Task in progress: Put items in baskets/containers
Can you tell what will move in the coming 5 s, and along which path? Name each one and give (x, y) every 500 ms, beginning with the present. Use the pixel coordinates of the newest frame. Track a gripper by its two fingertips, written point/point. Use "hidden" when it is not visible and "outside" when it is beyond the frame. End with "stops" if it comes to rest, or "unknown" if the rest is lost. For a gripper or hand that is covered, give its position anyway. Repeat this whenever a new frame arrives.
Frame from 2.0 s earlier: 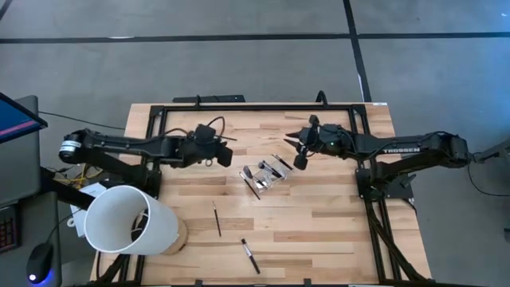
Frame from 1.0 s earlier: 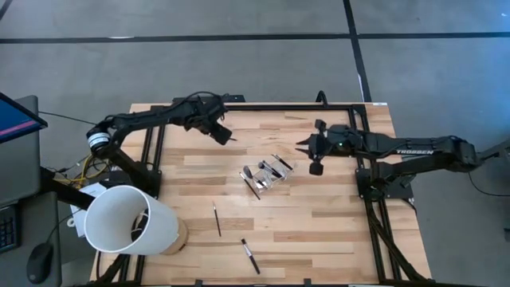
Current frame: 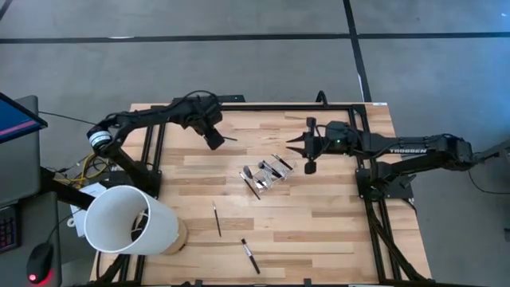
robot's left gripper: (211, 132)/(214, 136) (211, 137)/(213, 141) (214, 132)/(215, 137) (213, 135)/(214, 139) (212, 137)/(214, 141) (214, 125)/(216, 129) (218, 116)/(221, 120) (218, 112)/(222, 116) (222, 114)/(225, 117) (221, 122)/(223, 125) (216, 130)/(218, 133)
robot's right gripper: (286, 147)/(286, 143) (286, 129)/(287, 125) stops

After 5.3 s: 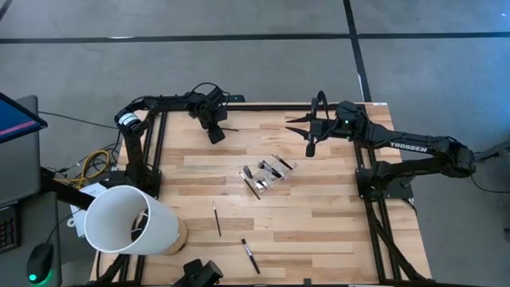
thin black makeup brush: (223, 129) (223, 129) (222, 125) (223, 125) (227, 125) (231, 124) (236, 128) (241, 130) (242, 131) (244, 134) (245, 137)
robot's left gripper: (214, 132)/(216, 135) (217, 124)/(218, 128) (216, 127)/(218, 130) (215, 130)/(216, 132) (217, 132)/(217, 132) (222, 129)/(222, 130) (227, 131)/(227, 131) (234, 137)/(234, 137) (237, 137)/(237, 137) (238, 139)/(238, 139) (239, 141)/(239, 141)
robot's right gripper: (285, 127)/(286, 123) (285, 127)/(286, 122) (285, 127)/(286, 123) (285, 127)/(286, 123) (285, 127)/(286, 123) (284, 127)/(284, 123) (258, 133)/(258, 128) (246, 141)/(244, 134) (243, 138)/(241, 133) stops

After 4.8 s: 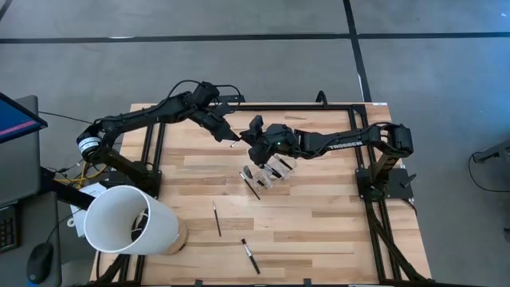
thin black makeup brush: (245, 136) (245, 138) (252, 135) (272, 132) (281, 136) (281, 144) (282, 152) (280, 155) (278, 156) (280, 159) (281, 160)
robot's left gripper: (239, 140)/(239, 140) (239, 141)/(239, 141) (238, 127)/(238, 128) (248, 125)/(248, 129) (257, 129)/(257, 134) (262, 133)/(261, 138) (256, 134)/(256, 139) (248, 135)/(247, 140) stops
robot's right gripper: (241, 137)/(240, 134) (241, 137)/(241, 137) (249, 135)/(249, 135) (263, 129)/(263, 129) (287, 133)/(287, 133) (286, 145)/(286, 145) (275, 155)/(275, 155) (270, 158)/(270, 158) stops

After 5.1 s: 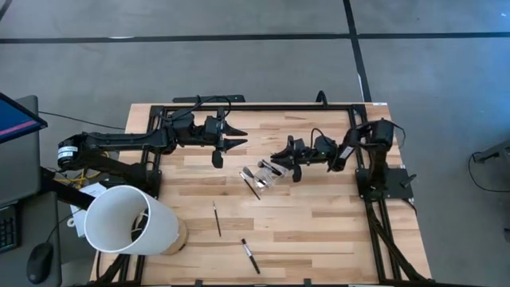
robot's left gripper: (247, 135)/(247, 140) (247, 135)/(247, 140) (247, 134)/(247, 139) (247, 132)/(247, 136) (238, 124)/(241, 127) (237, 155)/(239, 159) (233, 160)/(233, 164) (239, 160)/(237, 169) (243, 164)/(240, 172) (237, 168)/(233, 176) (236, 167)/(232, 175)
robot's right gripper: (271, 161)/(270, 158) (274, 155)/(274, 152) (282, 145)/(283, 142) (284, 127)/(285, 123) (288, 120)/(289, 116) (286, 131)/(287, 127) (285, 138)/(286, 134) (285, 138)/(286, 135) (285, 139)/(285, 135) (283, 136)/(283, 132) (281, 140)/(282, 137)

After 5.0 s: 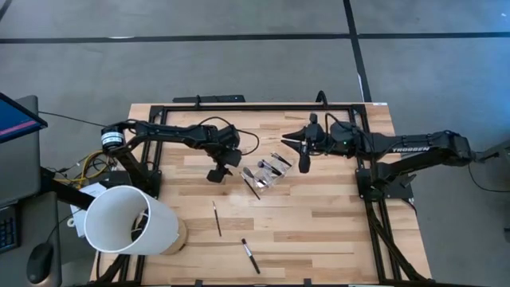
black and silver makeup brush: (249, 186) (249, 186) (249, 186) (249, 186) (249, 186) (250, 185) (251, 183) (248, 179) (241, 175) (237, 164) (233, 166)
robot's left gripper: (236, 167)/(232, 175) (237, 165)/(233, 173) (243, 169)/(238, 177) (247, 172)/(242, 180) (246, 176)/(242, 183) (245, 177)/(243, 180) (244, 178)/(243, 178) (240, 176)/(239, 176) (229, 168)/(229, 169) (226, 158)/(226, 159) (223, 157)/(223, 158)
robot's right gripper: (281, 140)/(282, 137) (281, 145)/(282, 142) (281, 145)/(282, 142) (281, 145)/(281, 141) (281, 145)/(281, 141) (280, 145)/(281, 141) (280, 145)/(281, 141) (280, 145)/(281, 141) (272, 147)/(273, 144) (249, 157)/(250, 153) (242, 157)/(243, 154)

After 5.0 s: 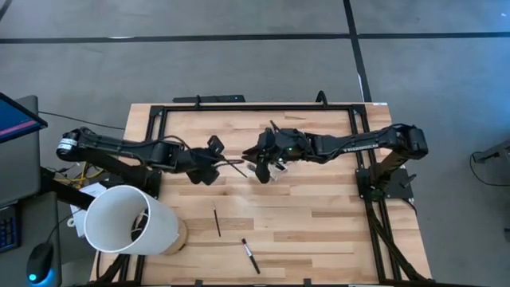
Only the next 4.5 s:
black and silver makeup brush: (233, 166) (234, 173) (235, 176) (236, 177) (237, 178) (238, 179) (238, 179) (238, 179) (249, 169) (266, 154)
robot's left gripper: (223, 157)/(223, 158) (226, 166)/(226, 166) (225, 165)/(225, 166) (228, 167)/(227, 167) (228, 169)/(227, 170) (228, 169)/(228, 170) (229, 171)/(228, 171) (230, 173)/(229, 174) (230, 174)/(228, 176) (235, 168)/(234, 174)
robot's right gripper: (242, 157)/(243, 154) (230, 166)/(231, 159) (229, 168)/(231, 159) (230, 175)/(231, 167) (231, 172)/(232, 164) (229, 175)/(231, 166) (228, 176)/(229, 168) (228, 173)/(228, 172) (232, 166)/(232, 165) (255, 149)/(256, 148)

